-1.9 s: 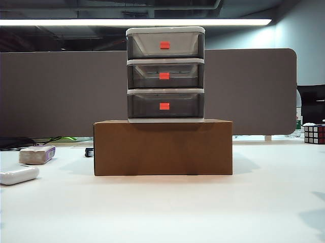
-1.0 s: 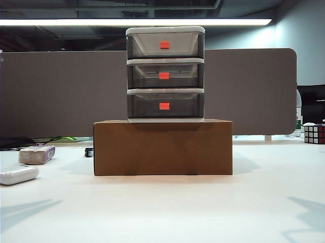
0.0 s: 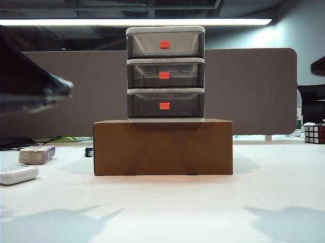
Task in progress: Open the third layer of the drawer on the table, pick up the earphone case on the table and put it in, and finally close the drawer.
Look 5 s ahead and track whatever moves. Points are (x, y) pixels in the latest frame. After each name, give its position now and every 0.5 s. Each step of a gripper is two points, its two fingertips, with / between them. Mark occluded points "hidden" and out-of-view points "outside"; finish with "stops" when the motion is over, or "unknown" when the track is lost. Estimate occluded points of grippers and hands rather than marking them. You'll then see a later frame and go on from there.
robot's left gripper: (53, 95)/(66, 86) (132, 111)/(147, 104) (140, 108)/(156, 103) (155, 109)/(173, 108) (161, 105)/(179, 103) (153, 106)/(170, 105) (155, 108)/(172, 106) (155, 109)/(171, 107) (156, 110)/(171, 108) (162, 109)/(165, 108) (162, 108)/(166, 108)
robot's right gripper: (315, 70)/(315, 70) (288, 71)/(288, 71) (261, 64)/(261, 64) (249, 81)/(249, 81) (249, 81)/(249, 81) (248, 80)/(248, 80) (248, 77)/(248, 77) (248, 77)/(248, 77) (248, 77)/(248, 77) (247, 75)/(247, 75) (221, 61)/(221, 61)

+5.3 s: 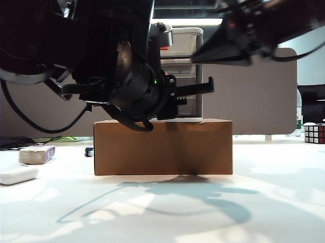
white earphone case: (18, 175) (18, 175) (18, 175) (18, 175) (18, 175) (18, 175) (18, 175) (18, 175) (18, 175) (23, 176) (45, 120)
robot's left gripper: (162, 108)/(165, 108) (162, 108)/(166, 108) (163, 113)/(167, 113) (162, 118)/(169, 118) (62, 51)/(78, 47) outside/(9, 103) outside/(28, 143) (7, 169)/(40, 169) (13, 175)/(42, 178) (24, 179)/(37, 180) (42, 140)/(53, 140)
robot's right gripper: (191, 61)/(191, 61) (182, 64)/(182, 64) (183, 65)/(183, 65) (183, 66)/(183, 66) (183, 67)/(183, 67) (180, 68)/(180, 68) stops

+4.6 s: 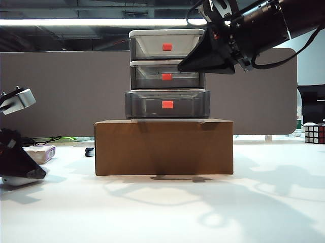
white earphone case: (24, 176) (52, 102) (100, 87) (153, 83) (161, 107) (162, 109) stops
robot's left gripper: (29, 180)/(41, 180) (52, 109)/(63, 109) (119, 58)/(130, 55) (154, 83)/(168, 82) (151, 83)/(168, 81) (159, 84)/(160, 83) (145, 108)/(147, 108) (150, 97)/(152, 98) (112, 64)/(114, 63) (17, 60)/(19, 59) (8, 75)/(10, 74)
robot's right gripper: (181, 69)/(181, 69) (181, 70)/(181, 70) (182, 71)/(182, 71) (181, 72)/(181, 72) (181, 73)/(181, 73) (181, 74)/(181, 74) (181, 74)/(181, 74) (181, 74)/(181, 74) (234, 12)/(234, 12) (311, 32)/(311, 32) (318, 82)/(318, 82)

